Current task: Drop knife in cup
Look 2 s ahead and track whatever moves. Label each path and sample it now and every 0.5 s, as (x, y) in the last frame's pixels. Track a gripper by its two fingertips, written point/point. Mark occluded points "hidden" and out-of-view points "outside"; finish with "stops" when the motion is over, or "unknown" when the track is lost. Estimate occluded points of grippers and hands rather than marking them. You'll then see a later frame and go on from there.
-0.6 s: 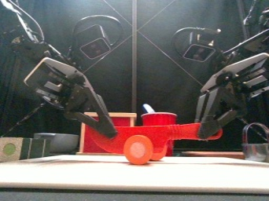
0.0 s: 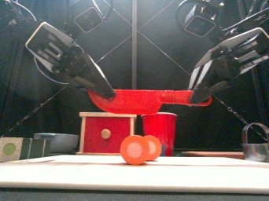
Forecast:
red plastic knife: (144, 100) (159, 88) (175, 77) (181, 86) (172, 97)
left gripper: (111, 99)/(115, 95) (121, 76)/(124, 82) (131, 54)/(133, 69) (120, 69)/(122, 81) (111, 78)/(113, 89)
right gripper: (193, 103)/(190, 100) (203, 87)/(199, 84) (213, 70)/(209, 68) (209, 73)/(205, 71) (195, 81)/(191, 78)

